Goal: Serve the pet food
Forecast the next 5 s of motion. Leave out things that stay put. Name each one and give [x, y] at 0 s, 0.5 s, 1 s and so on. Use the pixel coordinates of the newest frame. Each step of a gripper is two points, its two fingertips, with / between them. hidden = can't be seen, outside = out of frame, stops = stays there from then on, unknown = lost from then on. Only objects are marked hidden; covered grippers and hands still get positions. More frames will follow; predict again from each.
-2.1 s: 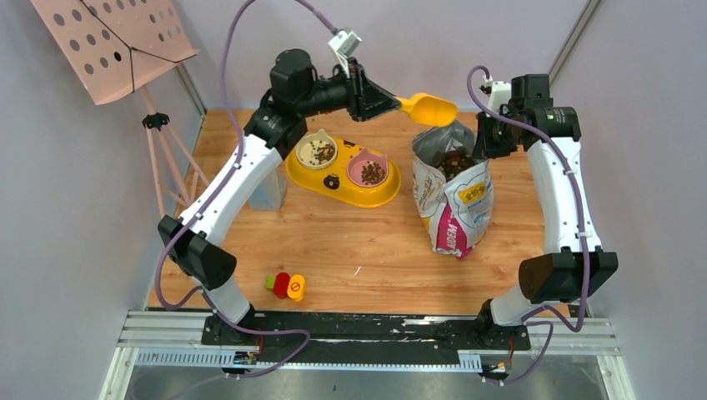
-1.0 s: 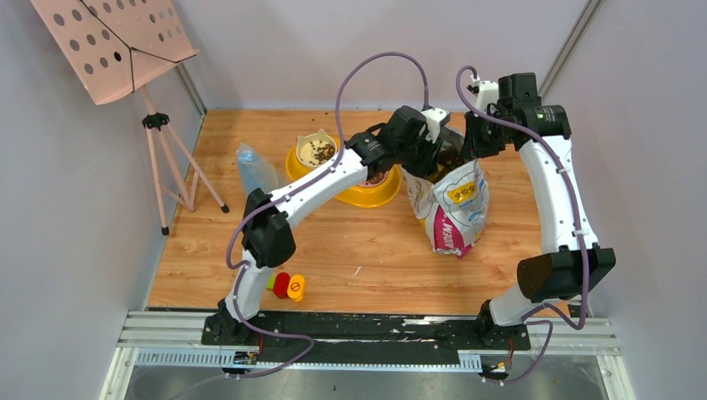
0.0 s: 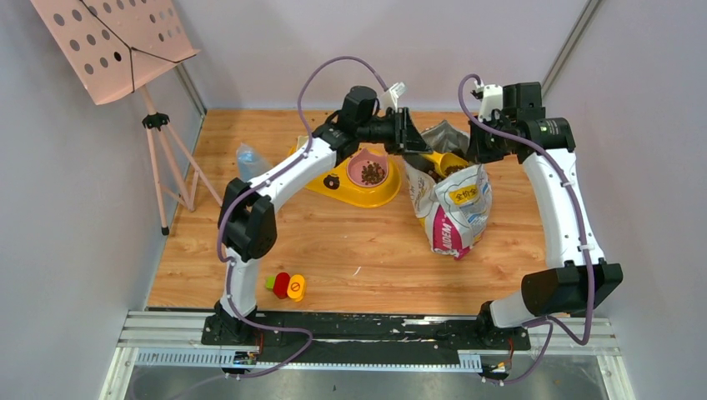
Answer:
yellow scoop: [446, 162] [434, 142] [432, 150] [419, 141] [383, 120] [346, 120] [316, 122] [306, 128] [302, 132] stops
robot's left gripper: [428, 150]/[431, 149] [405, 130]/[408, 128] [394, 135]/[396, 131] [396, 136]/[397, 131] [356, 113]/[356, 108] [310, 115]/[309, 109] [284, 123]/[284, 118] [280, 129]/[281, 125] [277, 133]/[278, 128] [280, 131]/[282, 126] [280, 128]/[283, 125]

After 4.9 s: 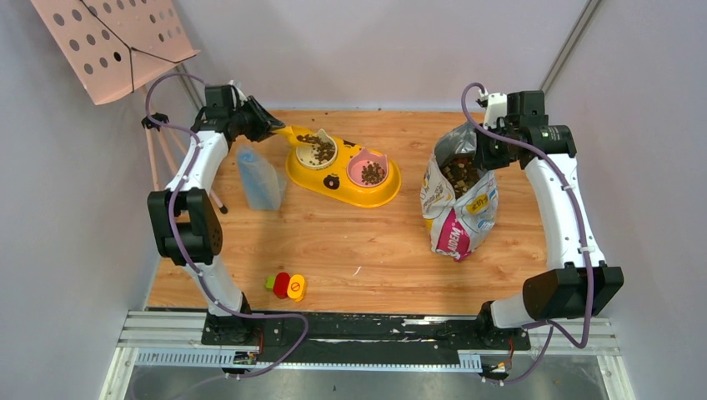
yellow scoop: [299, 136] [319, 125] [332, 116] [389, 118] [435, 148] [438, 169] [438, 170] [440, 170] [440, 162] [435, 138] [428, 147]
robot's left gripper: [280, 129]/[283, 125] [304, 117]/[309, 115] [309, 114]/[315, 114] [367, 98]/[370, 100] [423, 134]/[426, 137] [424, 160]/[429, 162] [437, 168]/[443, 171] [437, 166]/[441, 167] [427, 151]/[430, 149] [404, 126]/[407, 123] [395, 132]/[397, 127]
robot's right gripper: [475, 164]/[476, 164] [475, 164]/[477, 163] [475, 164]/[477, 163] [476, 161]/[477, 161] [474, 159]/[475, 159] [465, 158]/[466, 158] [461, 159]/[462, 159] [458, 158]/[460, 157] [460, 157]/[461, 157] [470, 160]/[471, 159] [472, 159]/[473, 159]

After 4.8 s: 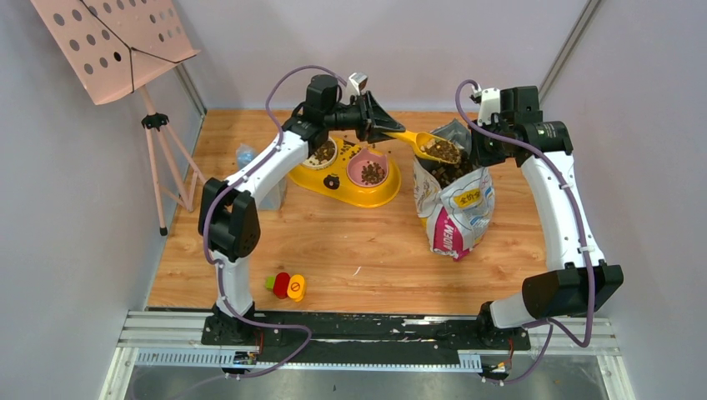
yellow scoop: [431, 146] [422, 149] [405, 136] [374, 133] [353, 135] [348, 145] [340, 149] [342, 153] [343, 155] [342, 151] [350, 161]
robot's left gripper: [400, 132]/[403, 128] [391, 138]/[393, 132] [373, 128]/[374, 122] [337, 120]/[337, 115] [326, 132]/[327, 127] [322, 139]/[323, 135] [318, 142]/[322, 140] [333, 141]/[337, 141] [332, 140]/[337, 141] [331, 138]/[336, 139] [336, 131]/[341, 132]

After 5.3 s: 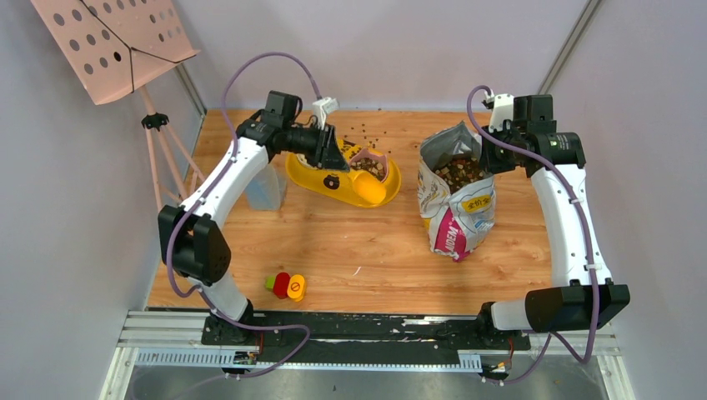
yellow scoop: [366, 185] [349, 218] [337, 227] [332, 224] [328, 240] [327, 236] [323, 229] [320, 225] stops
printed pet food bag: [455, 191] [456, 192] [457, 192] [457, 192] [457, 192] [457, 192] [456, 192] [456, 192] [449, 192] [423, 202] [395, 214]
robot's left gripper: [346, 166]/[349, 167] [331, 214]/[335, 214] [310, 198]/[327, 202] [312, 173]/[331, 178] [378, 159]/[390, 180] [438, 187]/[452, 209] [451, 187]/[461, 199] [455, 197]/[457, 199] [436, 193]/[436, 193] [402, 198]/[402, 198] [352, 204]/[352, 204]
robot's right gripper: [480, 165]/[481, 165] [480, 165]/[482, 165] [485, 168]/[486, 168] [485, 168]/[486, 168] [484, 168]/[485, 168] [479, 168]/[481, 168] [476, 168]/[478, 168] [474, 167]/[476, 167] [479, 130]/[495, 132] [468, 148]/[483, 141] [465, 173]/[474, 153]

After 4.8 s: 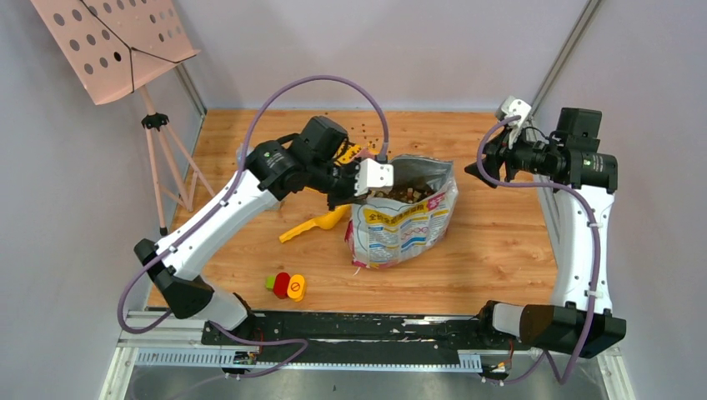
printed pet food bag: [401, 212] [383, 217] [379, 215] [380, 218] [380, 218] [381, 224] [369, 217] [365, 214] [361, 217] [366, 224] [360, 225]
robot's left gripper: [366, 202]/[366, 202] [345, 206]/[345, 206] [338, 199]/[338, 199] [337, 187]/[337, 205] [329, 190]/[328, 212] [340, 203]/[340, 203] [320, 189]/[320, 189] [322, 189]/[322, 189] [316, 192]/[316, 192] stops
robot's right gripper: [466, 168]/[478, 150] [441, 185]/[442, 162] [426, 179]/[426, 178] [433, 191]/[434, 190] [434, 192]/[434, 190] [436, 192]/[437, 190] [456, 185]/[456, 183] [424, 210]/[426, 181] [408, 195]/[408, 193] [418, 198]/[418, 196] [418, 214]/[418, 198]

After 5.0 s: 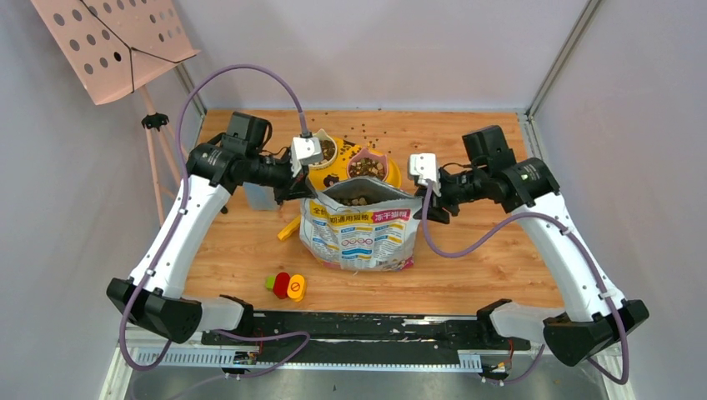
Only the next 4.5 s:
robot's left gripper: [315, 194]/[315, 194] [315, 195]/[315, 195] [311, 193]/[311, 193] [329, 172]/[332, 198] [346, 196]/[345, 205] [345, 202]/[345, 202] [345, 199]/[345, 199] [351, 204]/[351, 204] [351, 206]/[351, 206] [346, 210]/[346, 210]
robot's right gripper: [415, 216]/[415, 198] [386, 214]/[385, 186] [372, 210]/[371, 204] [372, 207]/[372, 205] [375, 208]/[375, 207] [372, 213]/[375, 189] [358, 203]/[360, 194] [358, 201]/[358, 200] [365, 208]/[365, 207] [373, 210]/[374, 206]

